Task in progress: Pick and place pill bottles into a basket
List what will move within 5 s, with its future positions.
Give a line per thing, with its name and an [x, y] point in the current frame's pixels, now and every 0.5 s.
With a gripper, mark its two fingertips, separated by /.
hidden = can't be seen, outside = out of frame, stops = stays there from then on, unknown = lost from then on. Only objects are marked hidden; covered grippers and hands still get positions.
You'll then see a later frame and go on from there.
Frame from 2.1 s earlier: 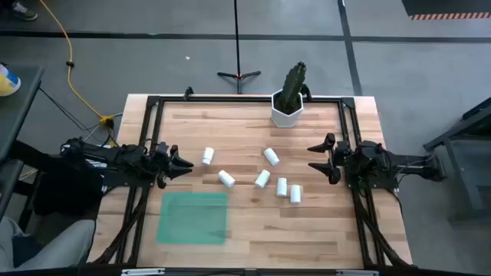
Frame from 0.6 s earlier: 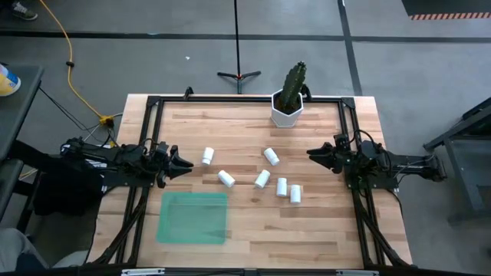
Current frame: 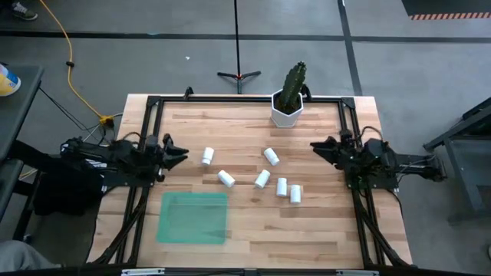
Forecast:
robot's left gripper: [189, 150]/[187, 157] [167, 124]/[168, 133] [165, 114]/[167, 123] [166, 116]/[168, 125] [166, 116]/[168, 125] [167, 120]/[168, 129] [168, 127]/[168, 136] stops
robot's right gripper: [313, 149]/[310, 143] [313, 130]/[317, 120] [290, 136]/[299, 123] [272, 149]/[282, 138] [264, 149]/[276, 140] [265, 152]/[277, 145] [269, 164]/[280, 156] [267, 159]/[279, 151] [270, 166]/[281, 158] [268, 165]/[279, 158] [266, 165]/[277, 157]

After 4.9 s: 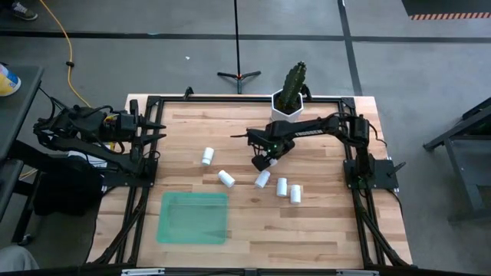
white pill bottle: [271, 156] [271, 156] [271, 156] [269, 155] [255, 160] [233, 169] [237, 191] [254, 207] [260, 212] [228, 205] [183, 155]
robot's right gripper: [266, 164]/[277, 157] [268, 164]/[275, 159] [270, 164]/[275, 160] [269, 162]/[274, 158] [263, 156]/[267, 151] [232, 171]/[234, 169] [246, 199]/[249, 198] [258, 212]/[262, 210] [269, 215]/[273, 212] [233, 212]/[232, 212] [187, 163]/[186, 158]

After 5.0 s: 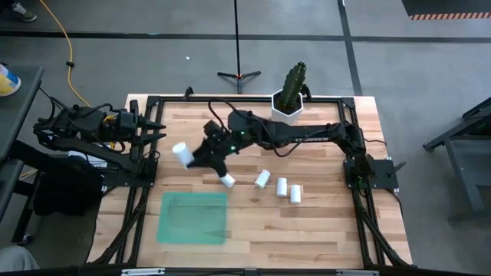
white pill bottle: [183, 155] [200, 148] [210, 145] [214, 143] [215, 142] [217, 153] [218, 172] [219, 187] [217, 200] [216, 206] [211, 211]
robot's left gripper: [168, 126]/[168, 135] [168, 127]/[168, 136] [168, 126]/[168, 135] [168, 127]/[168, 135] [168, 128]/[168, 134] [172, 124]/[173, 131] [184, 128]/[187, 134] [188, 127]/[191, 133] stops
robot's right gripper: [187, 163]/[186, 158] [202, 154]/[204, 147] [216, 149]/[215, 142] [222, 136]/[217, 132] [217, 132]/[211, 131] [223, 149]/[217, 150] [221, 166]/[215, 167] [225, 184]/[219, 185] [219, 195]/[213, 196] [220, 200]/[212, 200] [218, 201]/[210, 198]

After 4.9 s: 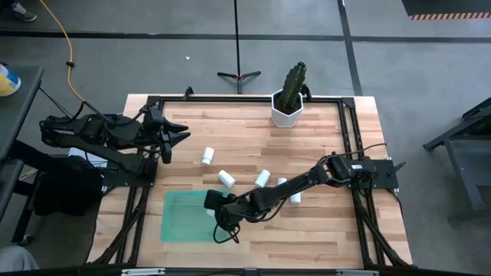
white pill bottle: [214, 209] [199, 217] [198, 219] [198, 222] [200, 229] [201, 232] stops
robot's left gripper: [188, 127]/[191, 133] [188, 127]/[191, 133] [188, 127]/[191, 133] [189, 129]/[191, 136] [177, 132]/[180, 139] [185, 141]/[190, 147] [191, 147]/[196, 150] [192, 140]/[202, 144] [201, 146]/[214, 149] [205, 150]/[218, 153] [204, 152]/[216, 156]
robot's right gripper: [219, 201]/[212, 199] [217, 192]/[208, 187] [210, 170]/[212, 159] [214, 192]/[218, 183] [222, 183]/[225, 174] [243, 142]/[247, 135] [249, 138]/[254, 128] [250, 137]/[256, 124] [255, 135]/[261, 122] stops

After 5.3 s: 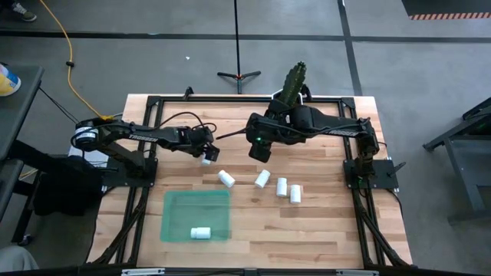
white pill bottle: [208, 156] [211, 136] [214, 116] [217, 96] [213, 88] [209, 80] [206, 76] stops
robot's left gripper: [205, 151]/[215, 154] [212, 151]/[219, 152] [224, 121]/[228, 120] [220, 90]/[217, 87] [212, 78]/[206, 75] [210, 69]/[203, 68] stops
robot's right gripper: [256, 136]/[261, 123] [255, 137]/[261, 123] [255, 145]/[260, 131] [227, 147]/[230, 131] [216, 119]/[221, 103] [207, 106]/[212, 90] [207, 95]/[213, 81] [207, 86]/[213, 71] [205, 90]/[210, 75] [205, 88]/[210, 75] [207, 85]/[208, 80]

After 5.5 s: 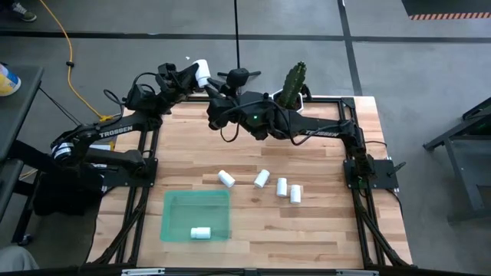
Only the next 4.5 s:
white pill bottle: [202, 74] [200, 70] [199, 67] [201, 68] [209, 78] [224, 103] [221, 129] [207, 145] [193, 161] [183, 174]
robot's left gripper: [208, 68]/[199, 67] [205, 63]/[196, 62] [206, 62]/[196, 62] [210, 65]/[200, 66] [216, 74]/[207, 75] [232, 95]/[231, 97] [227, 132]/[228, 131] [215, 162]/[218, 161] [196, 171]/[201, 171] [183, 175]/[190, 176]
robot's right gripper: [204, 87]/[206, 80] [201, 87]/[205, 75] [199, 84]/[203, 72] [202, 84]/[205, 72] [206, 100]/[211, 88] [213, 137]/[220, 125] [226, 129]/[235, 117] [223, 157]/[228, 144] [222, 193]/[219, 178] [199, 202]/[194, 188]

